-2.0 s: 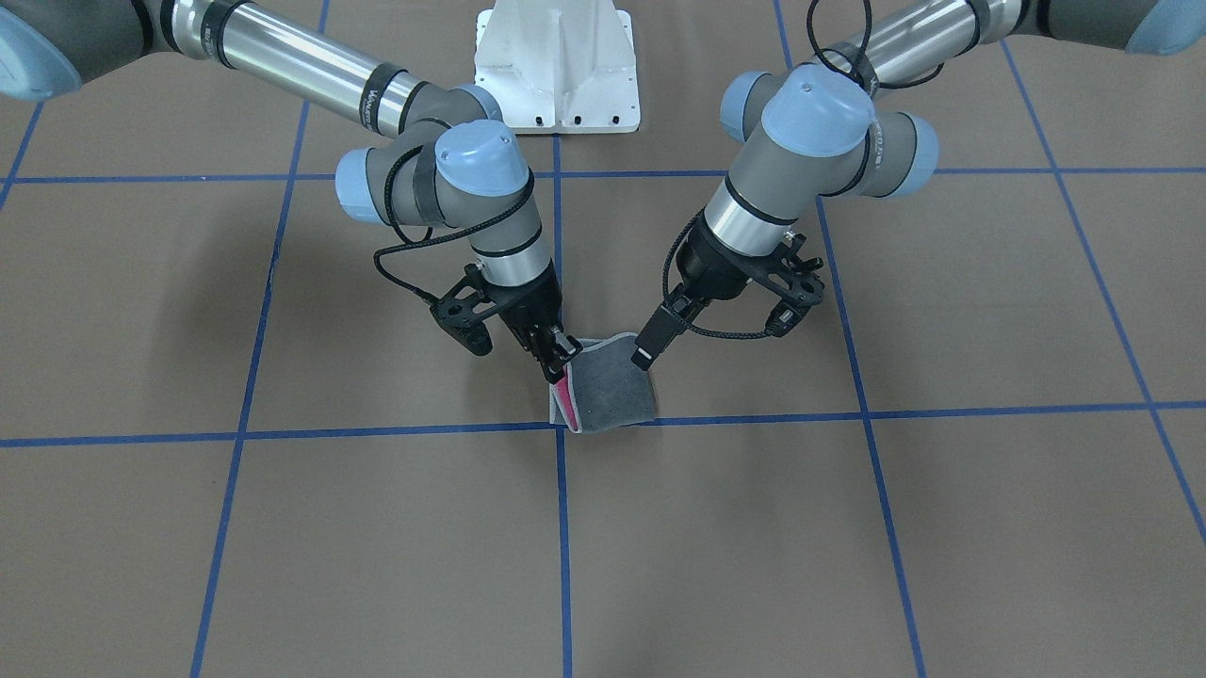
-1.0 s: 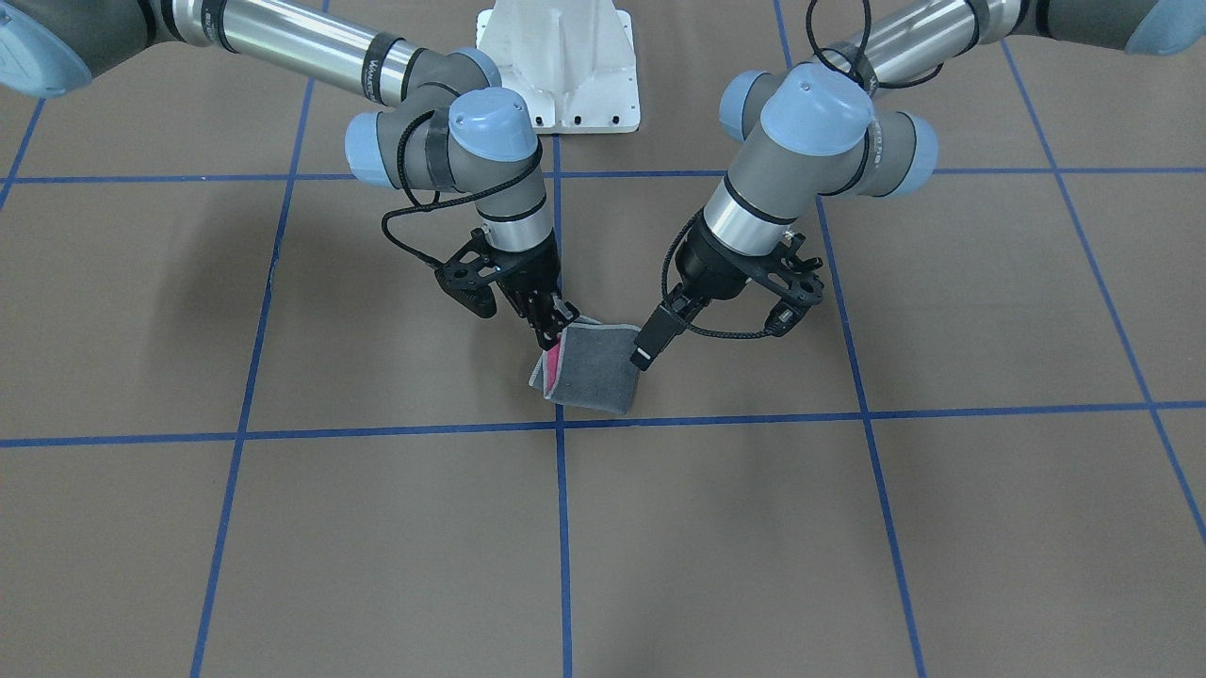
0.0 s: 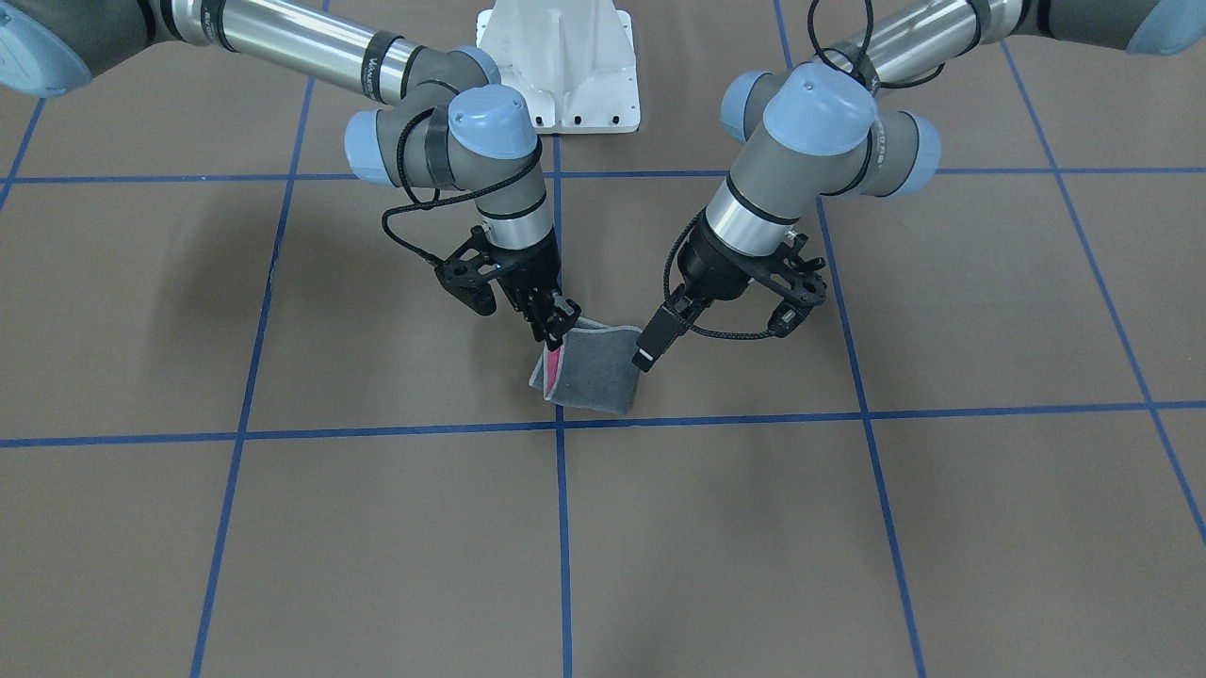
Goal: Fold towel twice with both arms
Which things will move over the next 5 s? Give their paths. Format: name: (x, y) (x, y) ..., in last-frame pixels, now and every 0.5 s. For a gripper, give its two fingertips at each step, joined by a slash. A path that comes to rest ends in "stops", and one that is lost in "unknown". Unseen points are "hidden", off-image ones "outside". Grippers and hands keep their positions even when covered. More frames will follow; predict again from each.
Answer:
robot's right gripper: (558, 349)/(544, 339) (547, 343)/(547, 343) (554, 320)/(554, 320) (556, 298)/(556, 298) (553, 304)/(553, 304) (548, 314)/(548, 314) (554, 328)/(524, 308) (549, 364)/(501, 339) (555, 372)/(510, 353) (550, 368)/(515, 354) (533, 364)/(528, 362)

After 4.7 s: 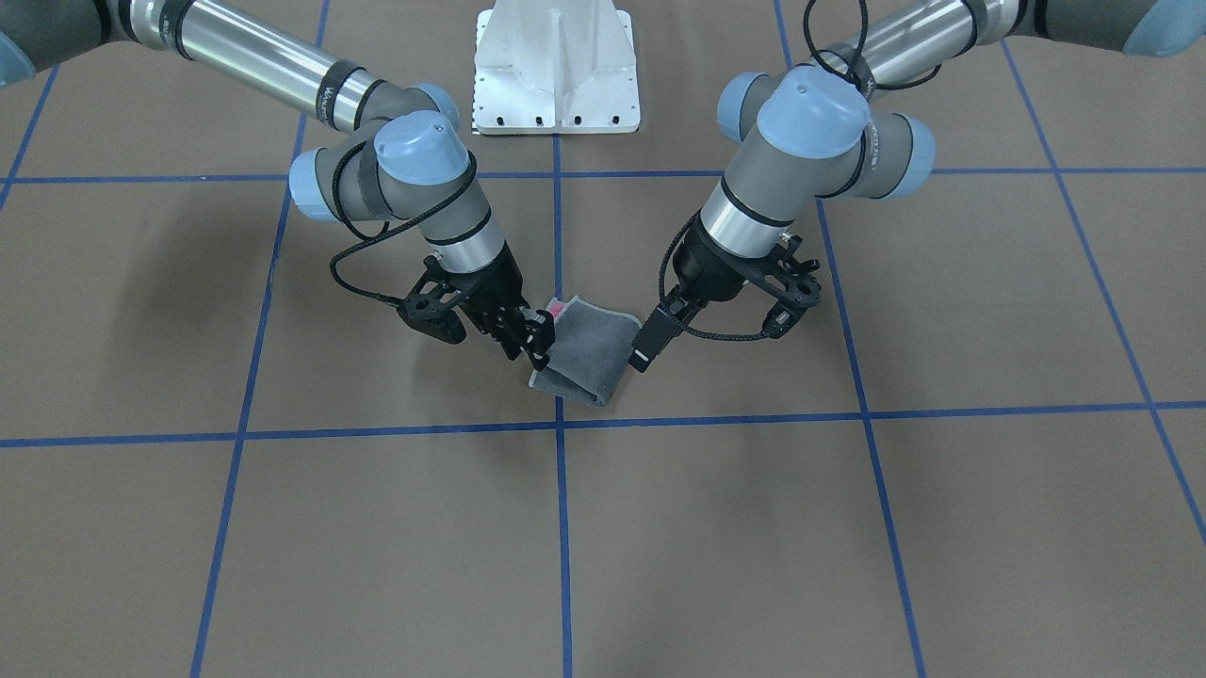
robot's left gripper: (673, 330)/(637, 365) (672, 329)/(635, 365) (670, 329)/(634, 364) (667, 329)/(631, 365) (666, 329)/(630, 365) (661, 331)/(625, 368) (591, 361)/(548, 403) (557, 365)/(512, 405) (540, 384)/(494, 423) (536, 398)/(490, 436) (522, 382)/(471, 421)
robot's right gripper: (545, 368)/(518, 357) (530, 363)/(529, 362) (528, 364)/(528, 363) (522, 384)/(520, 383) (541, 400)/(516, 387) (540, 394)/(488, 367) (478, 395)/(425, 368) (399, 402)/(348, 375) (356, 402)/(305, 374) (351, 402)/(299, 374) (341, 401)/(291, 374)

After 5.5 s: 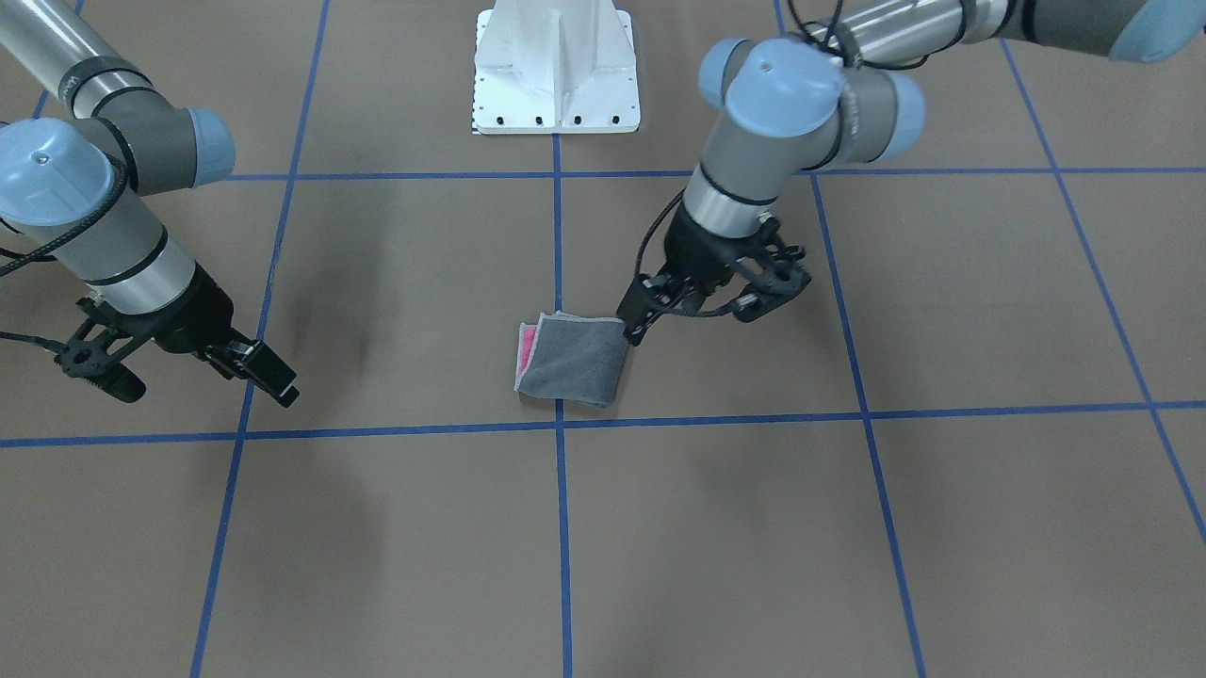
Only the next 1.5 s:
robot's left gripper: (682, 316)/(629, 343) (889, 262)/(824, 266) (1016, 238)/(943, 231) (1169, 221)/(1097, 203)
robot's right gripper: (293, 400)/(240, 375) (221, 379)/(163, 361) (130, 351)/(66, 342) (9, 326)/outside

